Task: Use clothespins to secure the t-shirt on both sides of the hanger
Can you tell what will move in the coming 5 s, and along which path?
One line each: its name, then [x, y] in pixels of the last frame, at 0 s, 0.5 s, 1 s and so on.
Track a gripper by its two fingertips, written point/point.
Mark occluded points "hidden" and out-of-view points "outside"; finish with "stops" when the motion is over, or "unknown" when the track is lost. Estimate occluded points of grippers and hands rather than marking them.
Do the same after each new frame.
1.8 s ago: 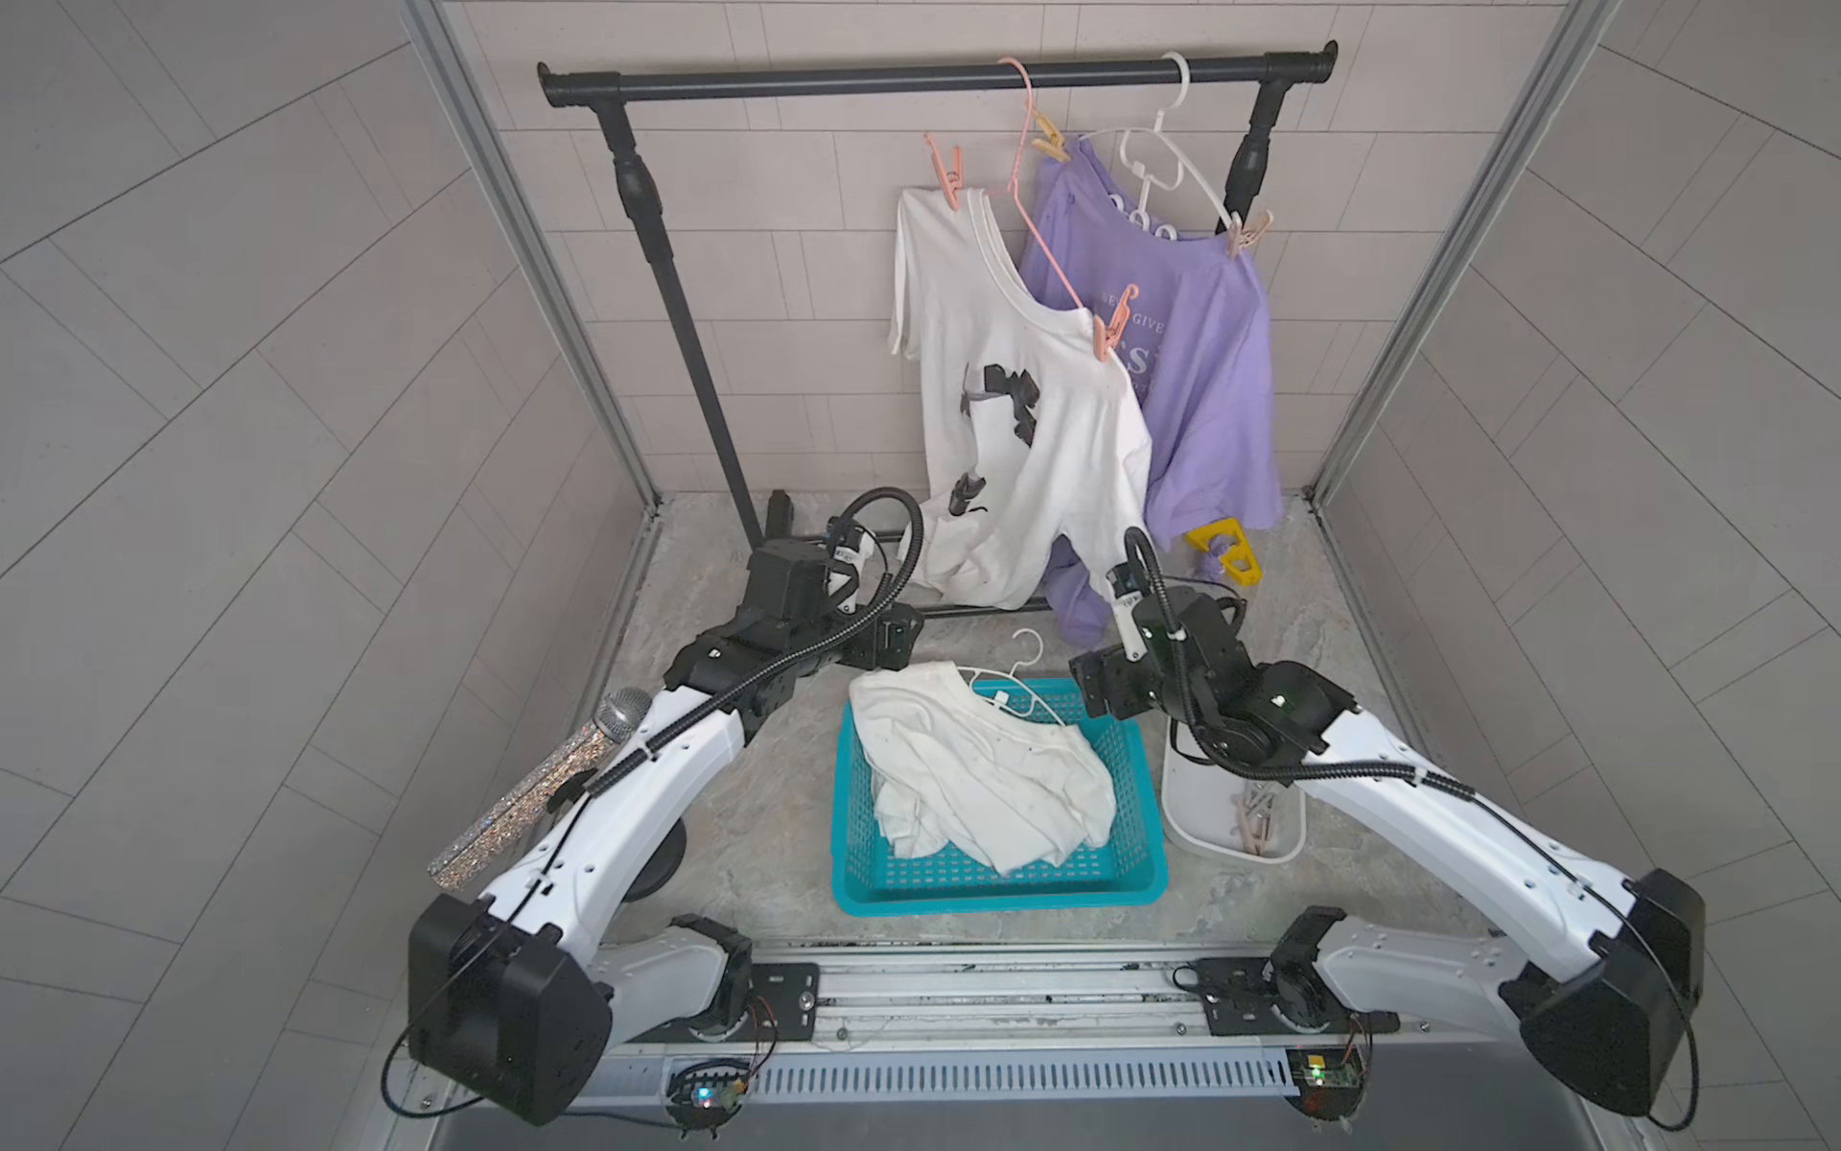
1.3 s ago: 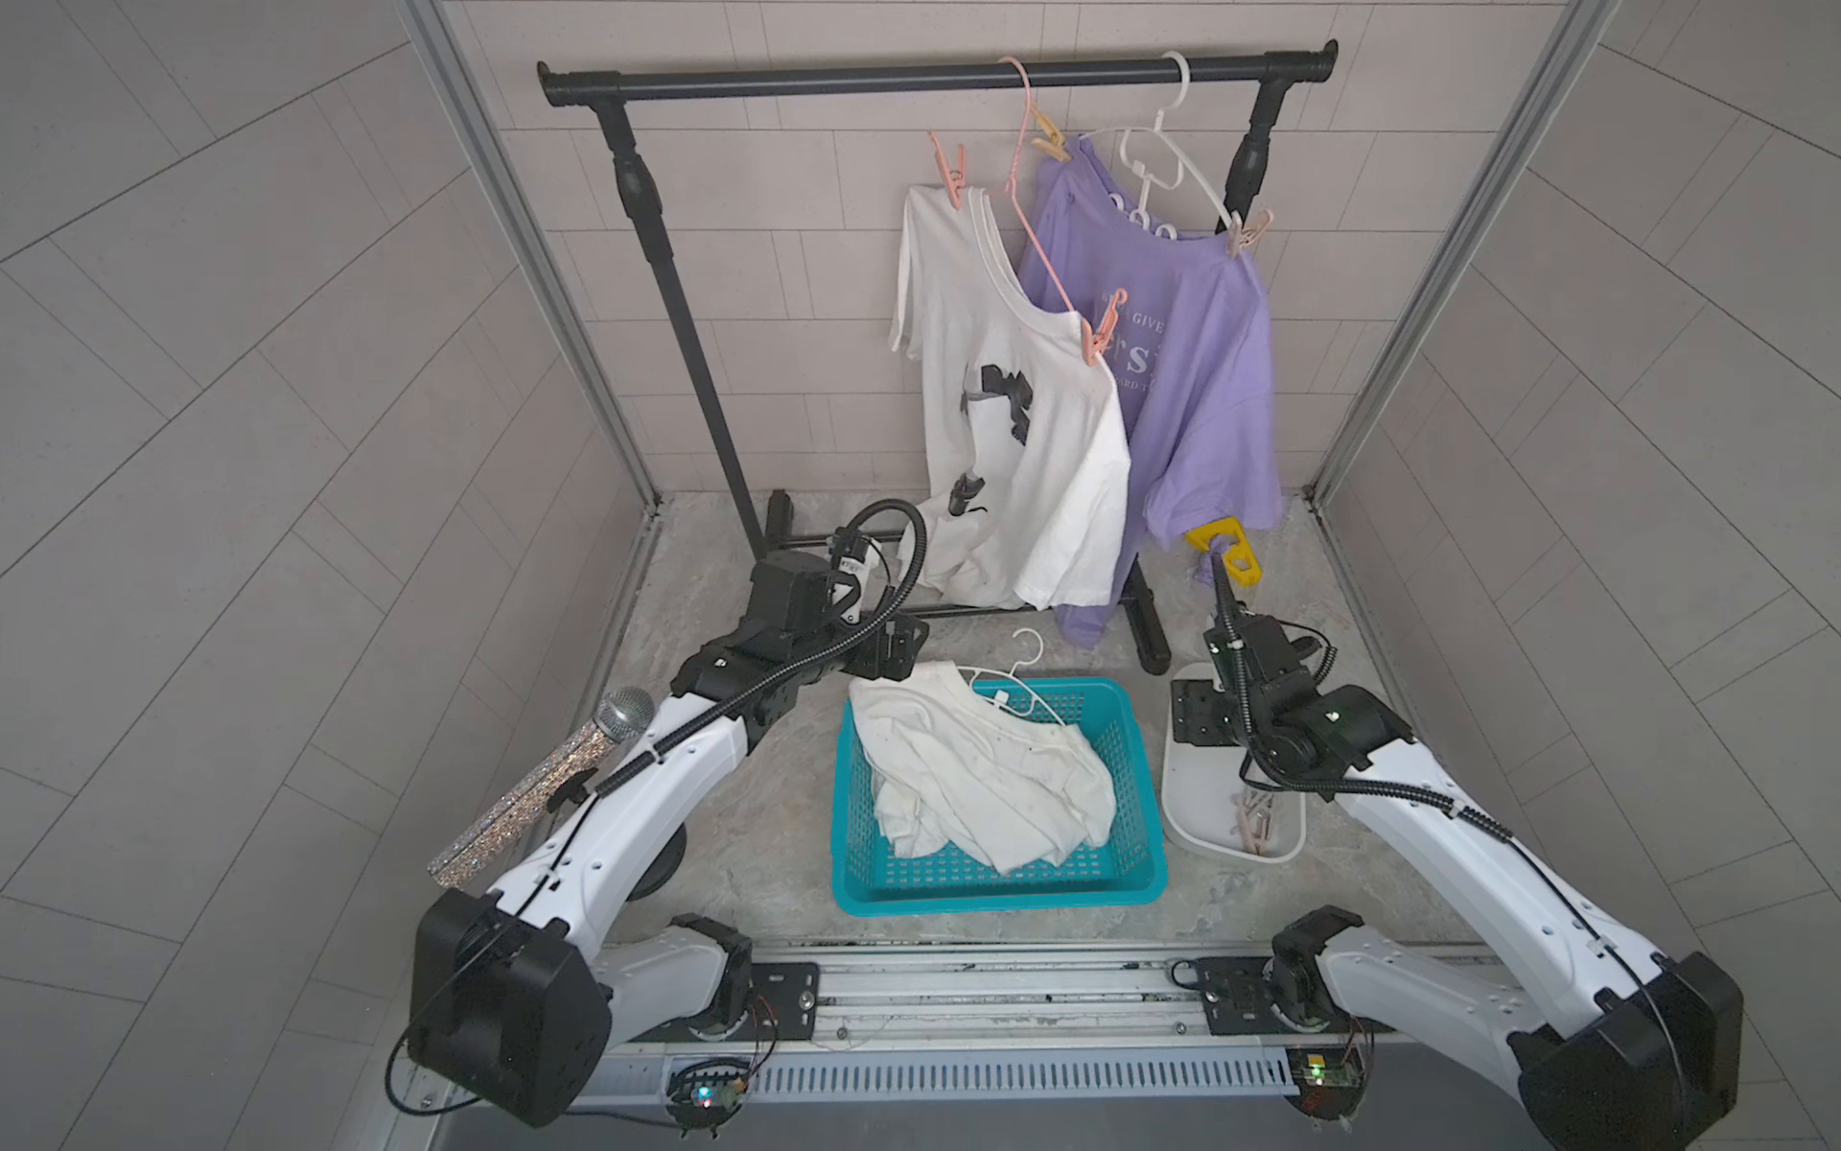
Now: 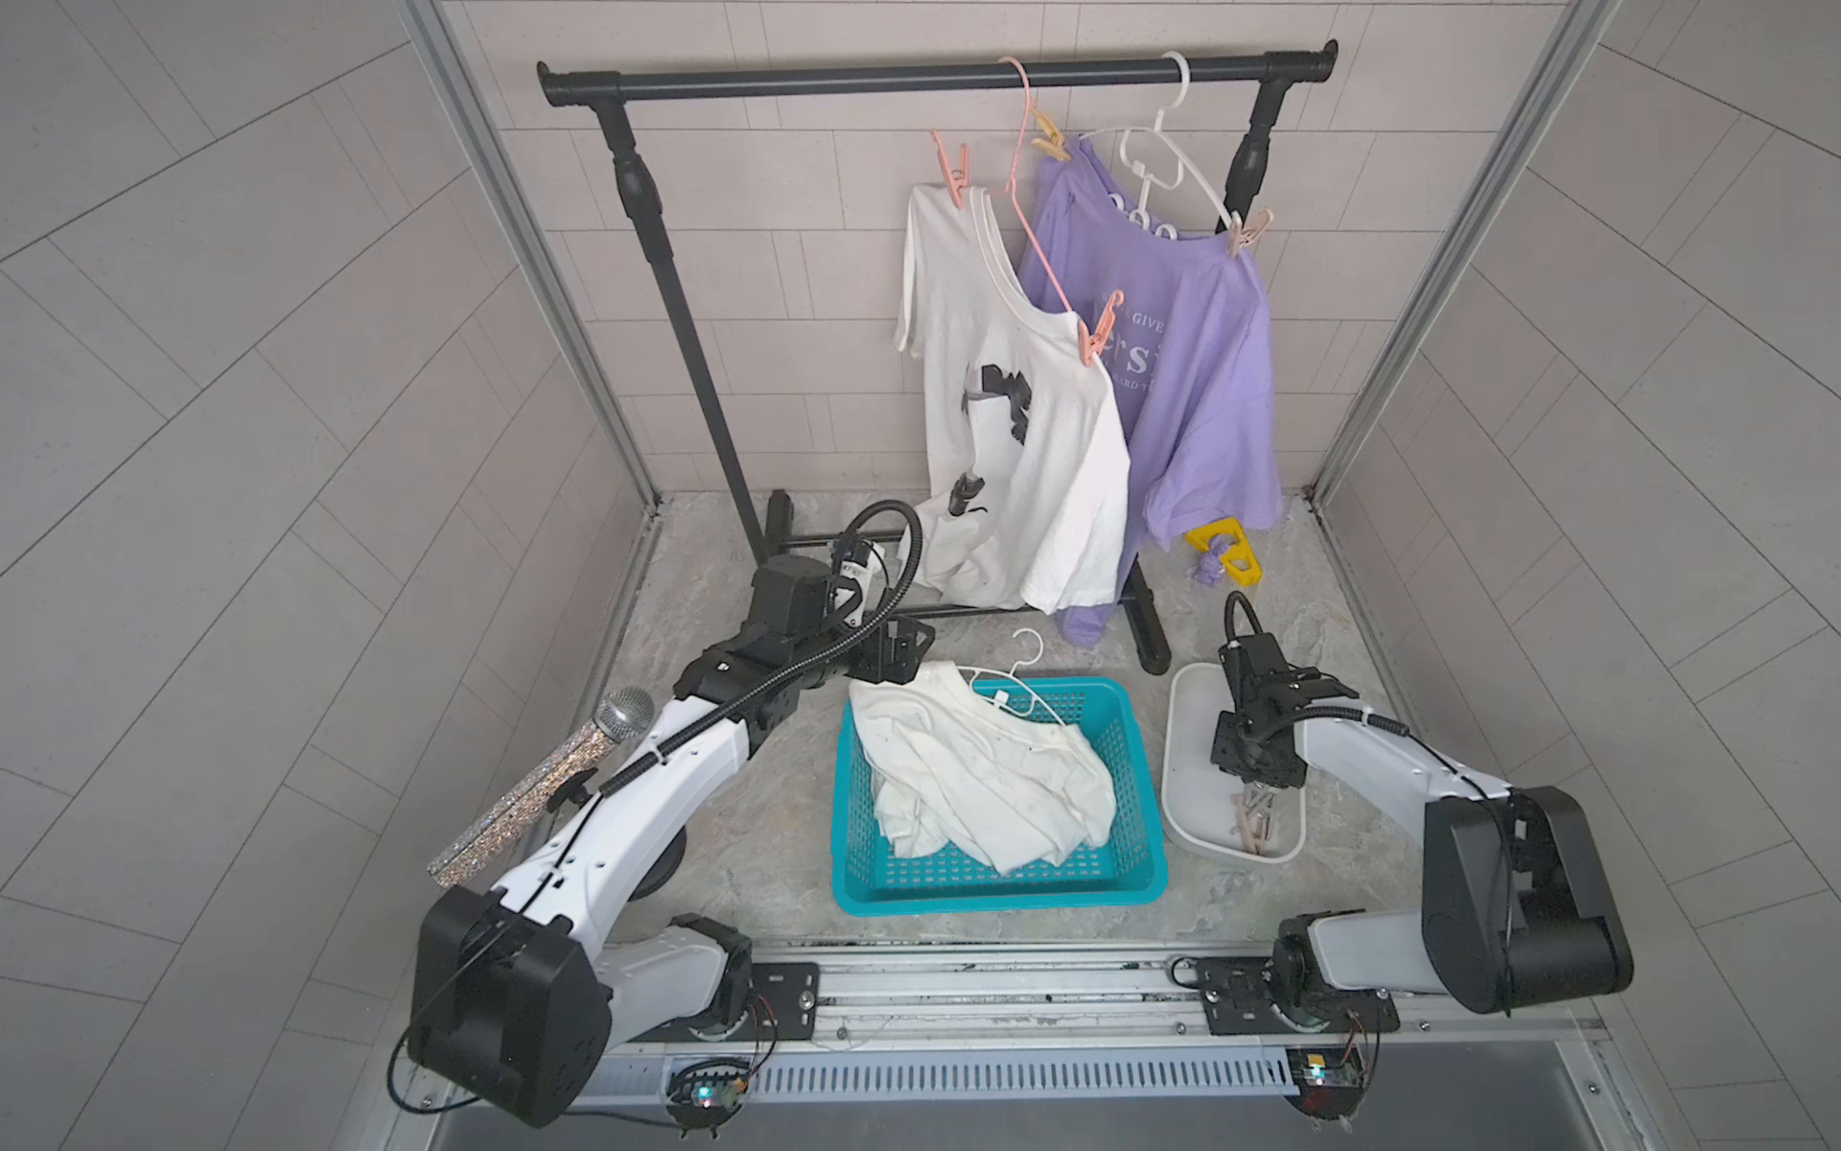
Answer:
grey clothespin: [1254, 777] [1251, 780] [1225, 774] [1205, 757] stops
right gripper: [1225, 771]/[1234, 748] [1217, 768]/[1228, 745] [1202, 760]/[1214, 737] [1188, 748]/[1208, 737] stops

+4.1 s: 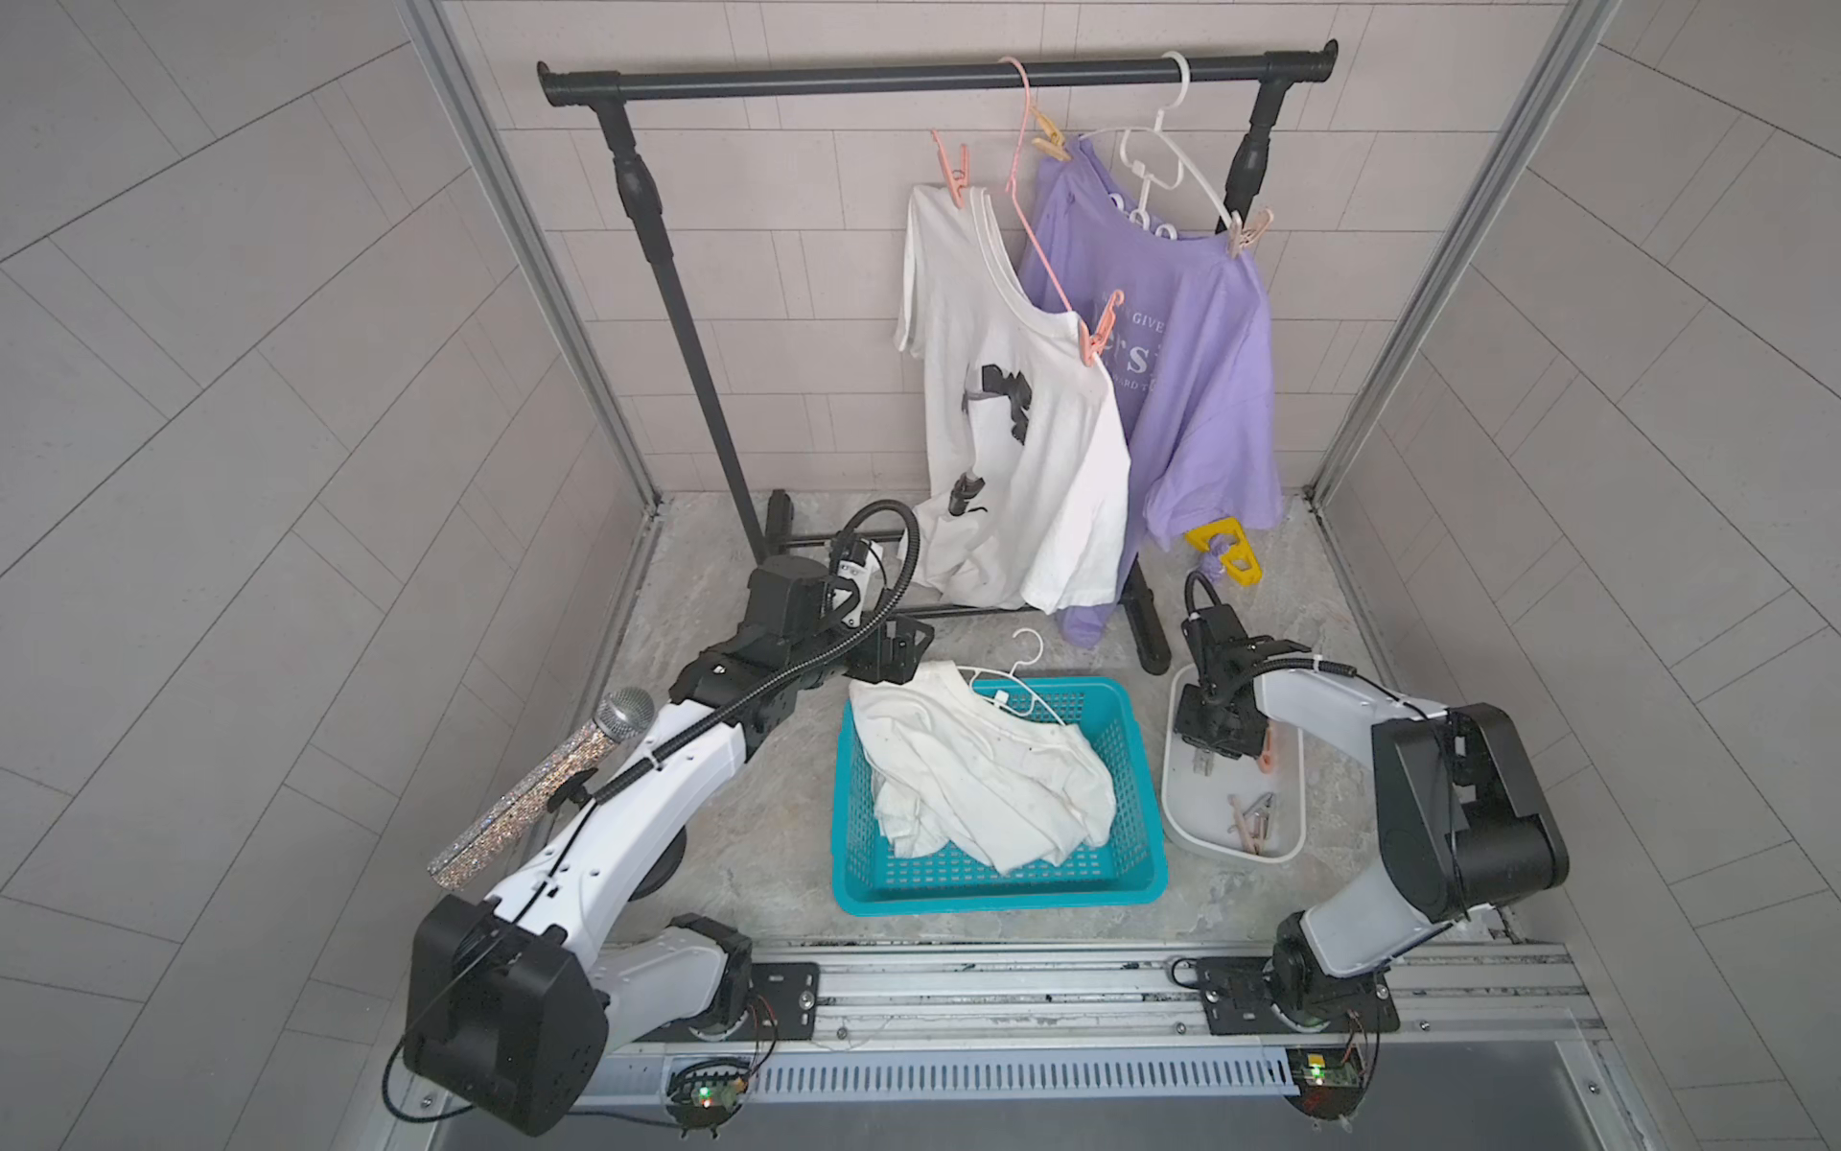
grey clothespin: [1205, 757] [1205, 754] [1205, 752] [1209, 743] [1211, 739] [1213, 734] [1214, 731] [1214, 731] [1214, 731] [1204, 721] [1181, 700]
left gripper: [932, 647]/[932, 624] [932, 647]/[932, 624] [932, 647]/[932, 624] [955, 646]/[957, 627] [985, 651]/[989, 635] [1015, 656]/[1022, 643] [1034, 659]/[1042, 648] [1037, 659]/[1044, 650] [1040, 659]/[1046, 652] [1043, 654]/[1048, 648] [1045, 644]/[1050, 638]
right gripper: [1197, 745]/[1208, 742] [1197, 743]/[1208, 740] [1197, 740]/[1208, 737] [1201, 732]/[1211, 729] [1204, 728]/[1212, 723] [1206, 725]/[1213, 717] [1208, 722]/[1214, 714] [1208, 722]/[1214, 714] [1208, 722]/[1214, 714] [1198, 705]/[1202, 697] [1177, 678]/[1180, 670]

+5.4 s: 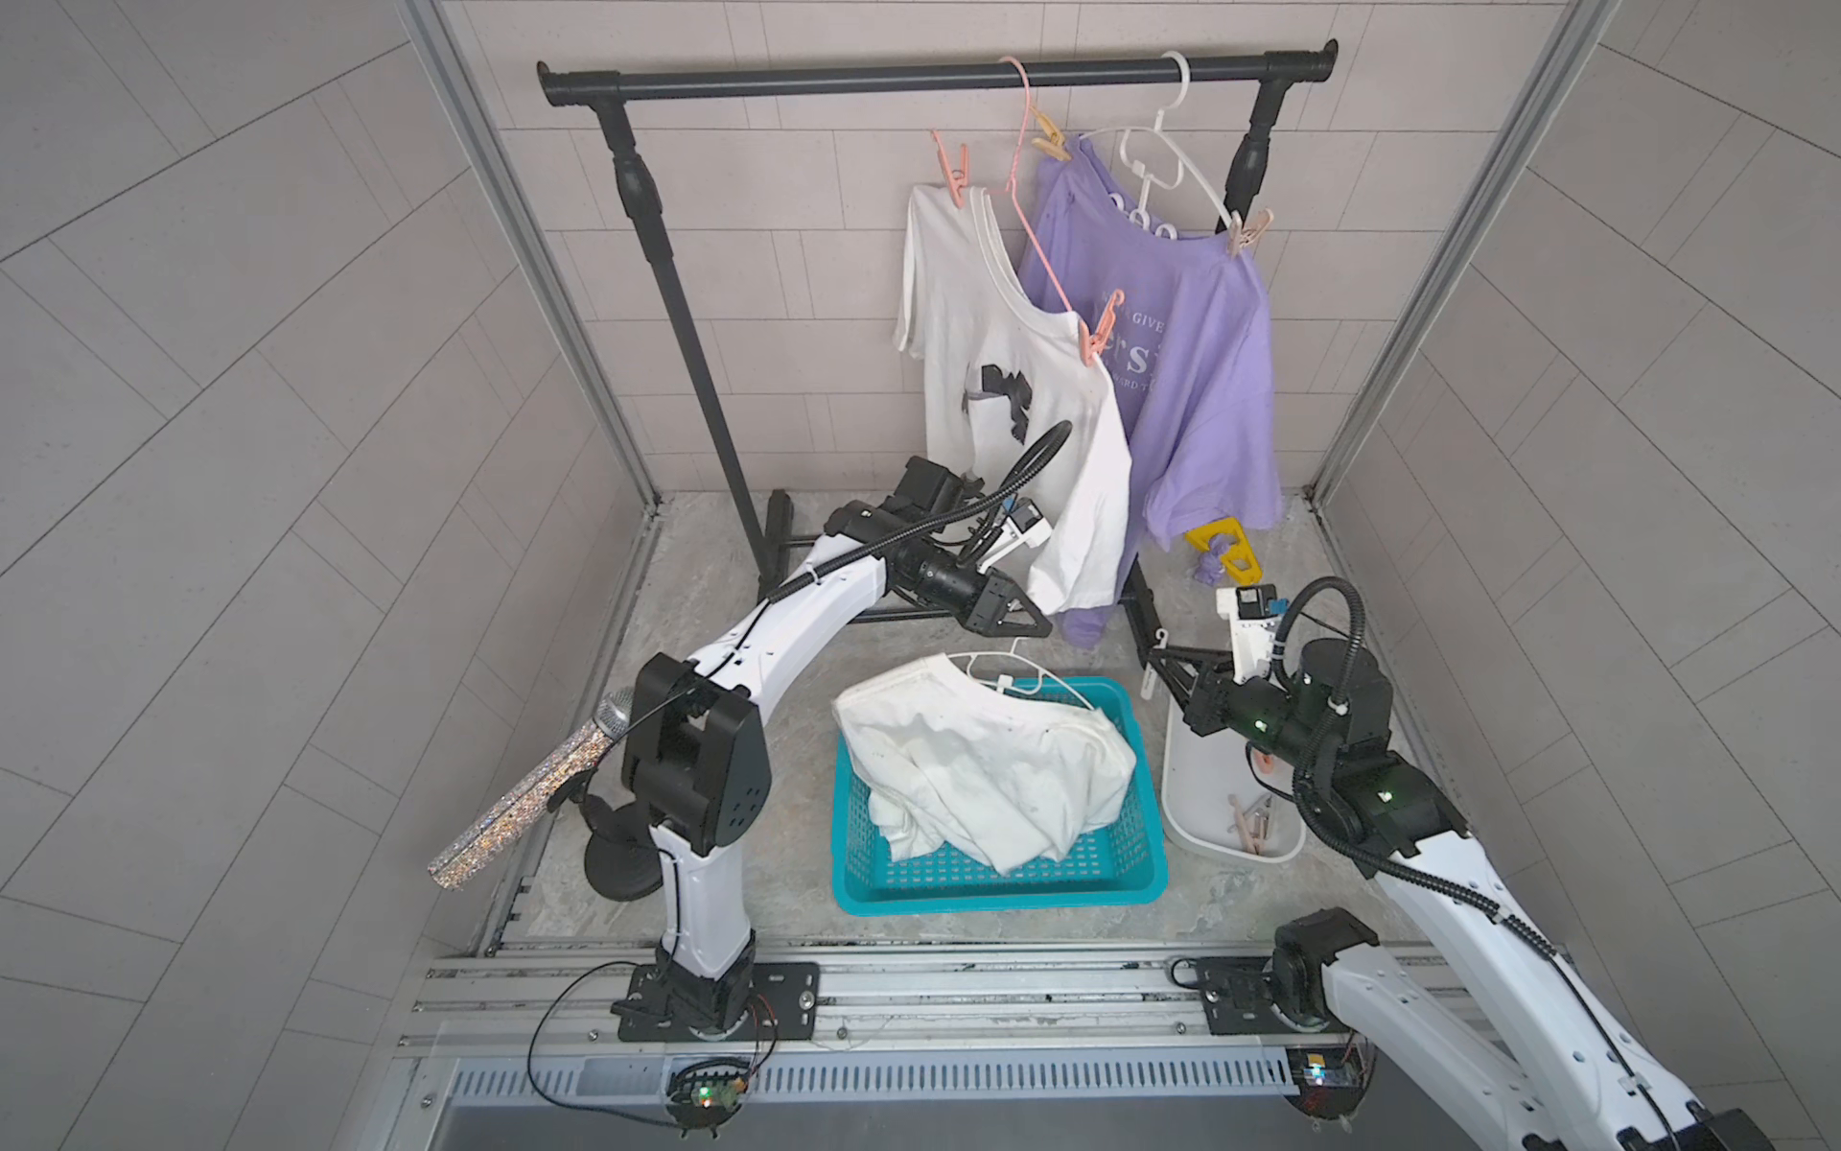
plain white t-shirt: [981, 765] [981, 747] [981, 728] [983, 714] [984, 699] [981, 714] [981, 721] [981, 728] stops
white plastic hanger: [1001, 676] [995, 649] [989, 619] [981, 599] [972, 578] [964, 607] [957, 621] stops
grey clothespin: [1151, 676] [1125, 669] [1111, 659] [1112, 646] [1113, 633] [1116, 622] [1101, 612] [1085, 607] [1074, 609] [1067, 621] [1064, 631]
left gripper: [1047, 633]/[1050, 627] [1033, 596]/[1034, 590] [1015, 561]/[1015, 555] [1001, 540]/[1001, 534] [987, 518]/[987, 512] [981, 550]/[981, 544] [977, 561]/[977, 555] stops
right gripper: [1151, 659]/[1156, 650] [1123, 656]/[1129, 647] [1108, 650]/[1114, 642] [1109, 636]/[1115, 627] [1110, 622]/[1116, 613] [1110, 610]/[1116, 601] [1099, 597]/[1105, 589] [1085, 593]/[1091, 584] [1074, 594]/[1080, 586] [1067, 604]/[1072, 595] [1064, 614]/[1070, 605]

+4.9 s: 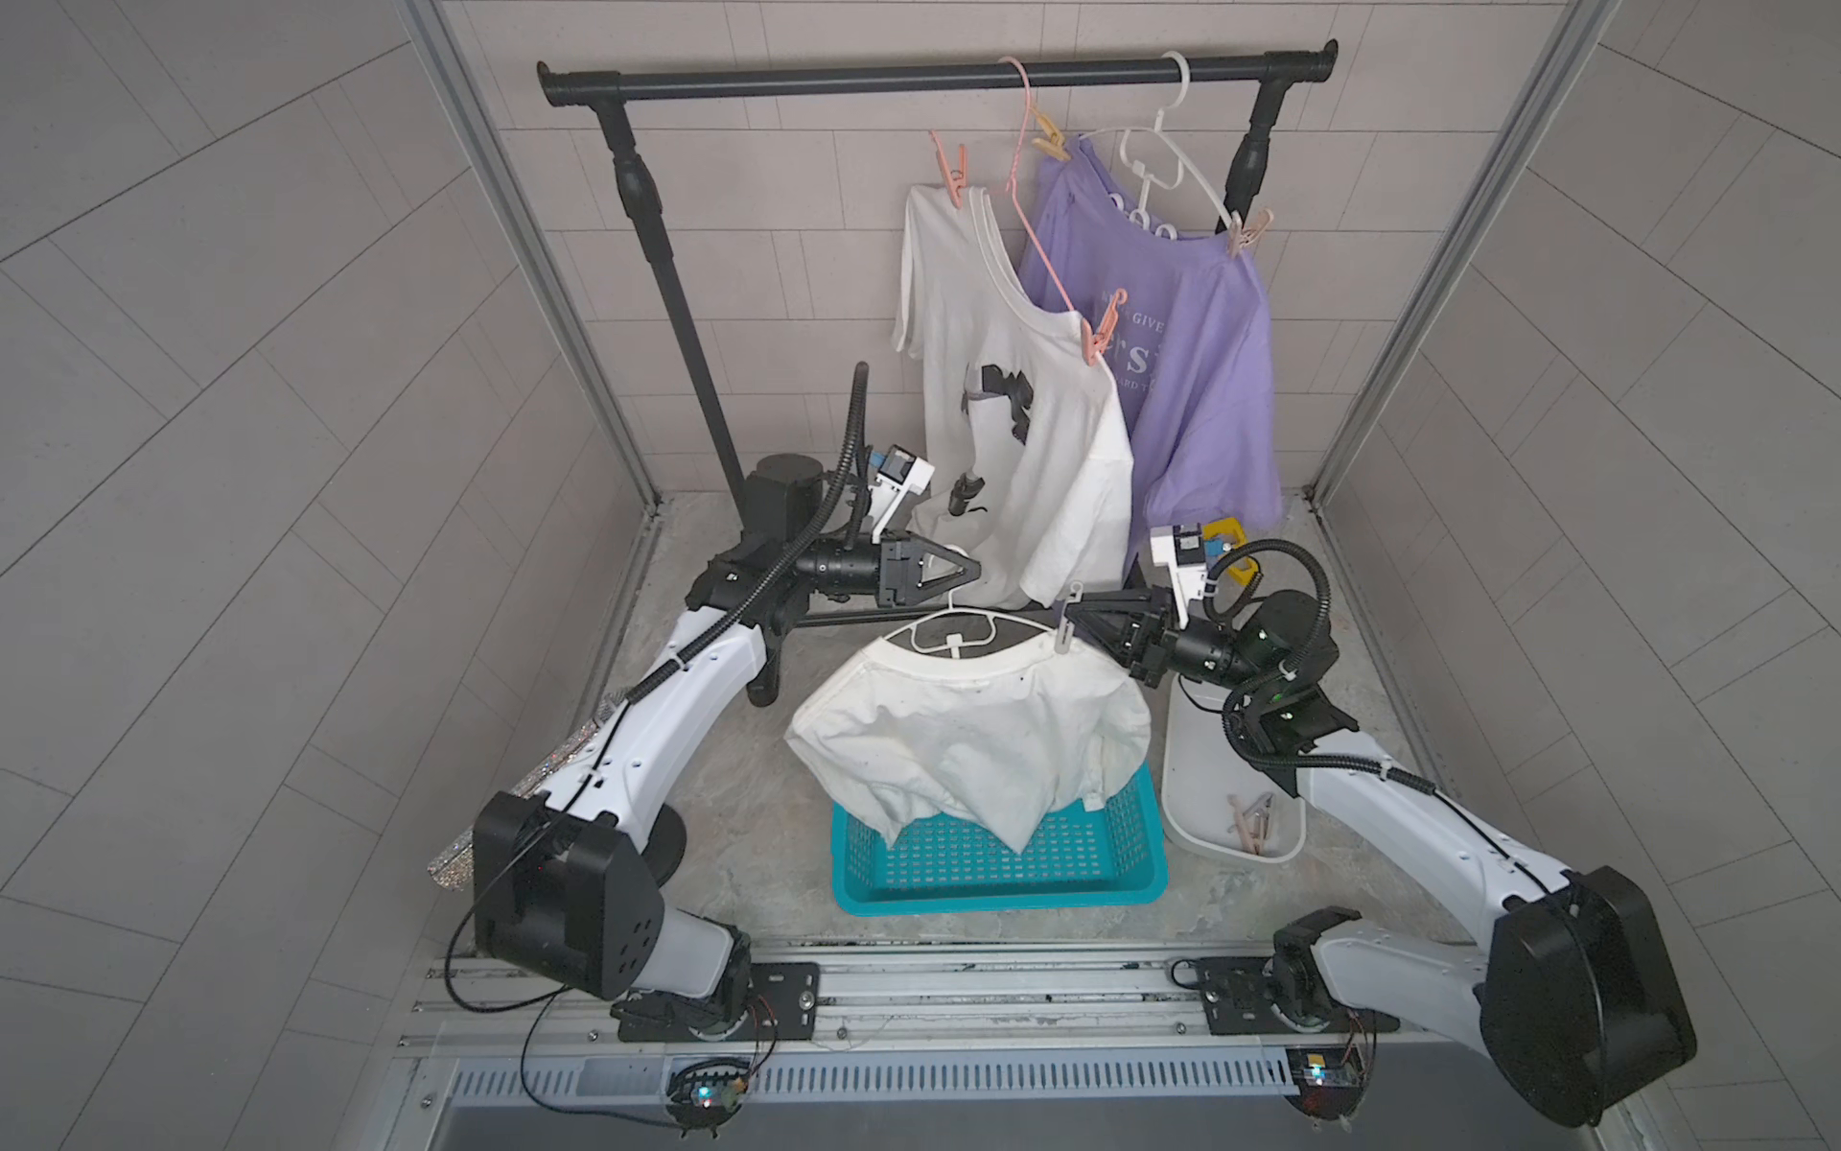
white plastic hanger: [955, 630] [952, 633] [952, 631] [949, 644] [945, 660] [942, 672] [941, 681] stops
grey clothespin: [1064, 630] [1062, 636] [1062, 624] [1053, 627] [1045, 640] [1041, 652] [1039, 661] [1041, 668] stops
left gripper: [981, 570]/[981, 564] [981, 575]/[981, 570] [977, 573]/[977, 568] [972, 586]/[972, 581] [967, 603]/[967, 597] [963, 614]/[963, 609] [962, 623]/[962, 617] [967, 627]/[967, 622] stops
right gripper: [1064, 613]/[1070, 604] [1062, 619]/[1067, 607] [1074, 631]/[1090, 615] [1110, 660]/[1127, 643] [1154, 708]/[1166, 687] [1193, 760]/[1201, 734] [1218, 799]/[1223, 770] [1223, 817]/[1225, 788] [1227, 821]/[1229, 795] [1231, 820]/[1234, 797] [1217, 800]/[1225, 783]

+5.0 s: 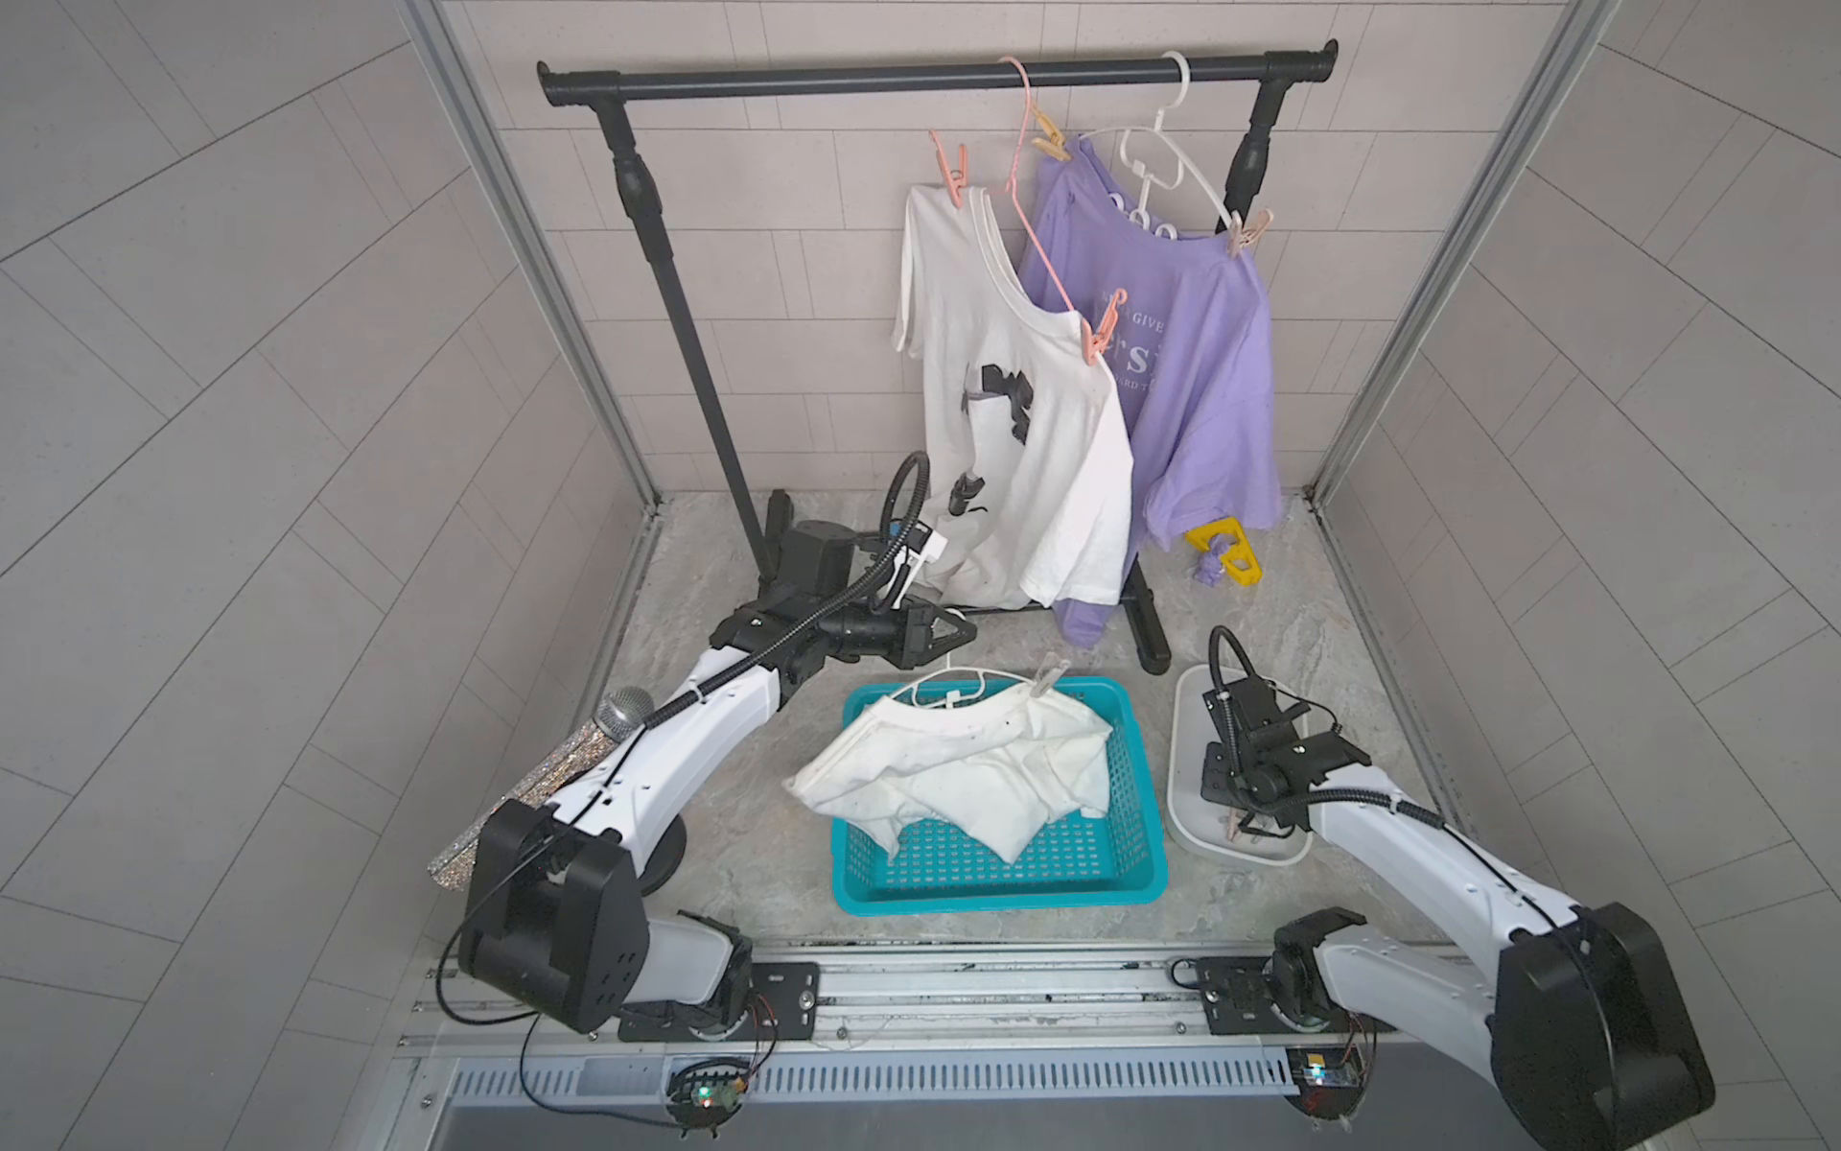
pale pink clothespin: [1234, 814] [1211, 768] stops
right gripper: [1217, 800]/[1225, 783] [1194, 751]/[1211, 745] [1192, 749]/[1211, 745] [1182, 740]/[1201, 729] [1181, 740]/[1199, 724] [1187, 755]/[1210, 745] [1182, 757]/[1208, 756] [1183, 757]/[1208, 760] [1187, 757]/[1206, 760] stops

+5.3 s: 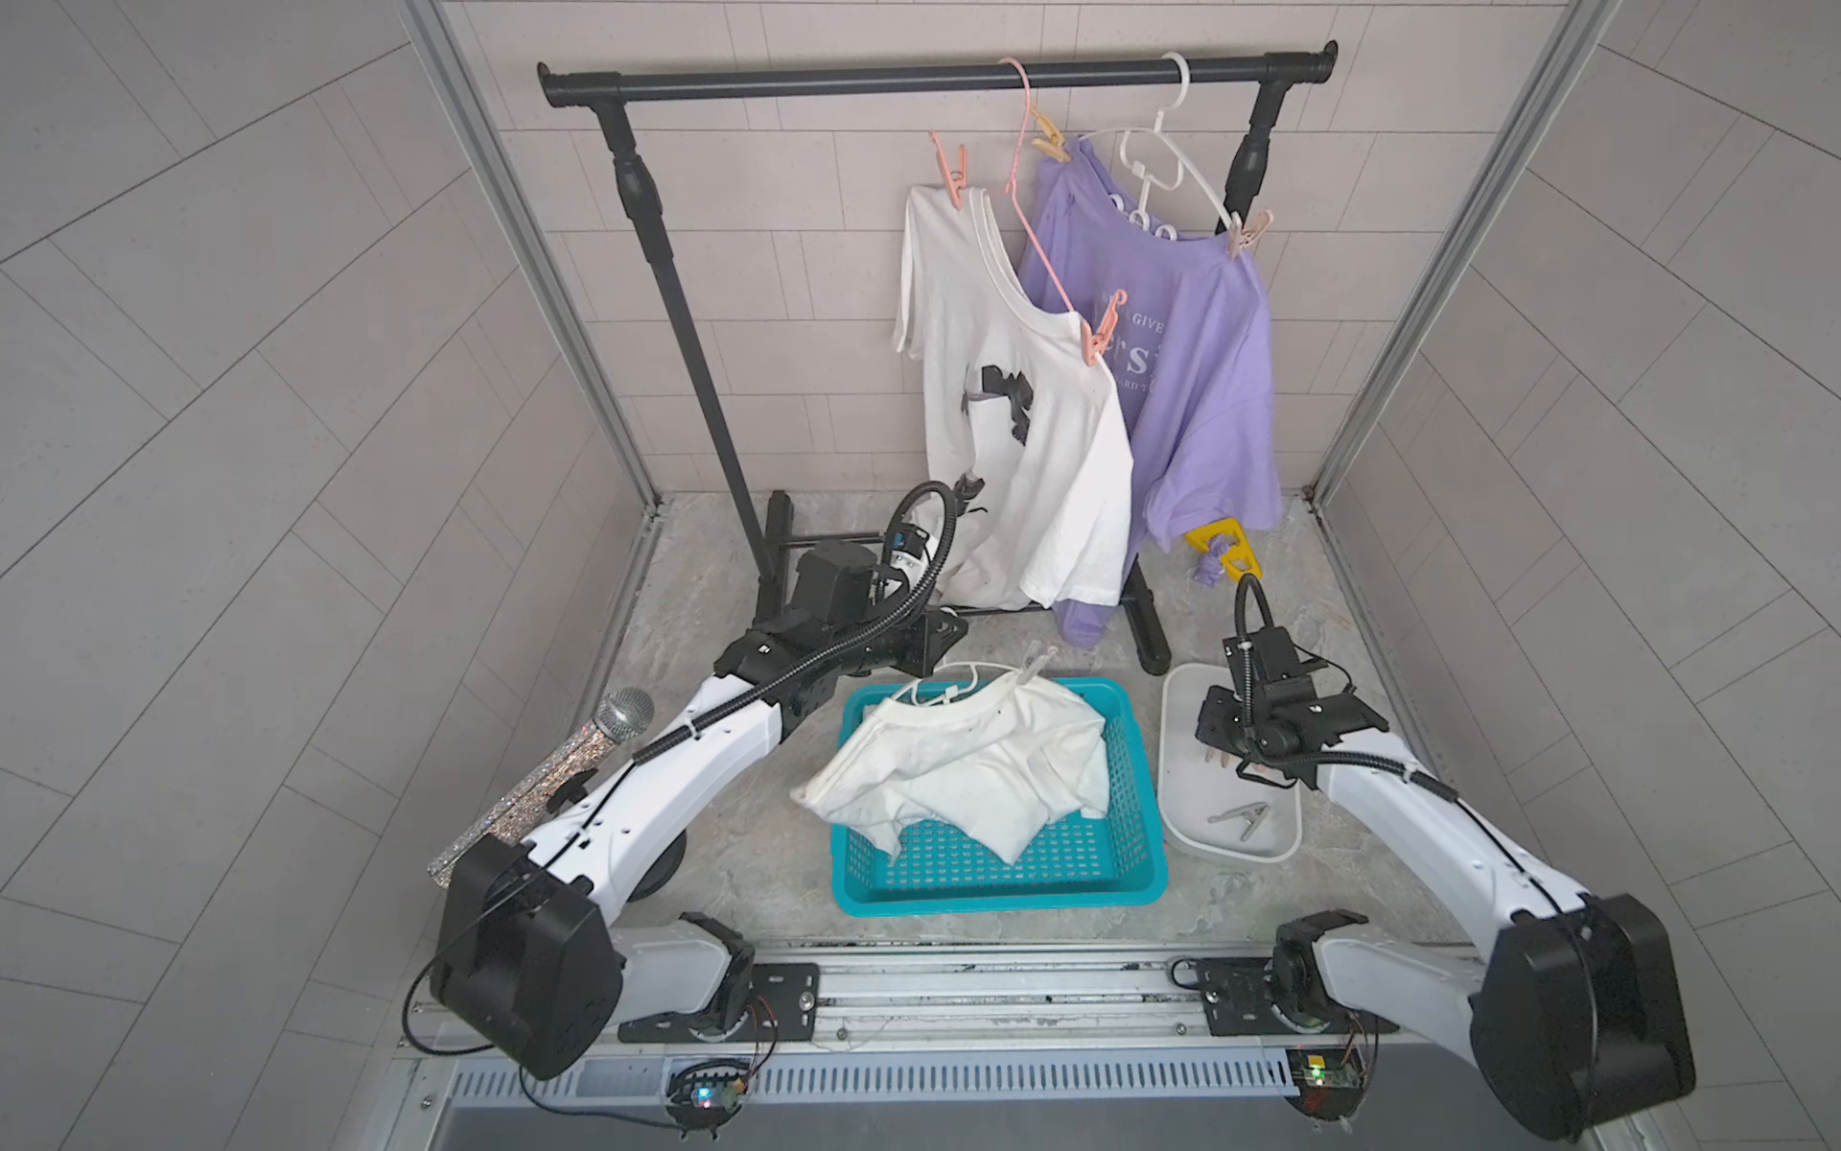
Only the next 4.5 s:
plain white t-shirt: [958, 763] [953, 748] [948, 731] [944, 716] [946, 716] [944, 719] [941, 719] [934, 718] stops
white plastic hanger: [946, 691] [930, 659] [905, 640] [882, 627] [877, 624] [872, 624] [860, 624] stops
grey clothespin: [1036, 665] [1004, 614] [962, 581] [923, 558] [906, 555] [889, 558] [869, 561] hidden hidden hidden
pale pink clothespin: [1211, 745] hidden hidden hidden hidden hidden hidden hidden [826, 682] [814, 693]
left gripper: [967, 630]/[967, 624] [938, 601]/[938, 596] [900, 591]/[900, 586] [867, 587]/[867, 581] [860, 587]/[860, 581] [866, 581]/[866, 575] [874, 575]/[874, 570] stops
right gripper: [1202, 737]/[1211, 734] [1188, 703]/[1192, 693] [1129, 665]/[1133, 655] [1053, 632]/[1059, 623] [955, 633]/[964, 624] [874, 673]/[883, 665] [840, 691]/[849, 685] [829, 692]/[837, 686] [818, 696]/[826, 691] [808, 708]/[817, 702]

